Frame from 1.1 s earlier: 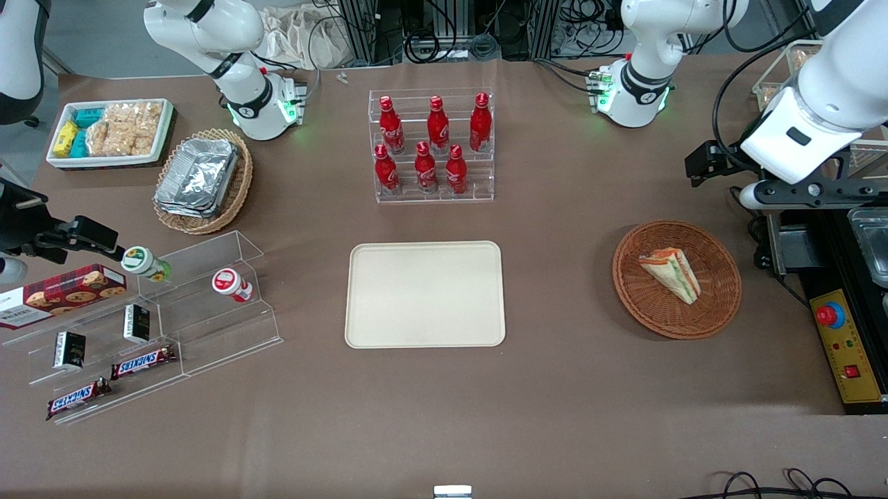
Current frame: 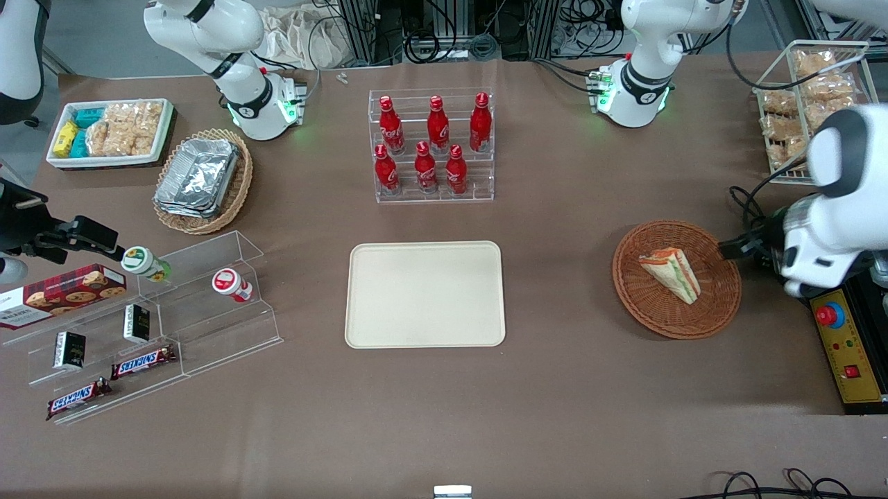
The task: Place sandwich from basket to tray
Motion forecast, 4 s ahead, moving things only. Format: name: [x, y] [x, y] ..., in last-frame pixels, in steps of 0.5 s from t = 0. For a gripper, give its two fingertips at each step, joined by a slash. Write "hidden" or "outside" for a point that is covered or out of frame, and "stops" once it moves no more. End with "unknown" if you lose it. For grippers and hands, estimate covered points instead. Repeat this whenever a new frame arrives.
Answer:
triangular sandwich: [672, 273] [672, 273] [672, 273] [629, 262] [586, 250] [524, 259] [486, 282] stops
robot gripper: [798, 284]/[812, 277] [735, 283]/[749, 272] [672, 281]/[685, 268] [623, 267]/[643, 259] [574, 253]/[601, 250] [511, 261]/[538, 261] [475, 287]/[499, 287] [486, 284]/[512, 284] [520, 259]/[549, 256]

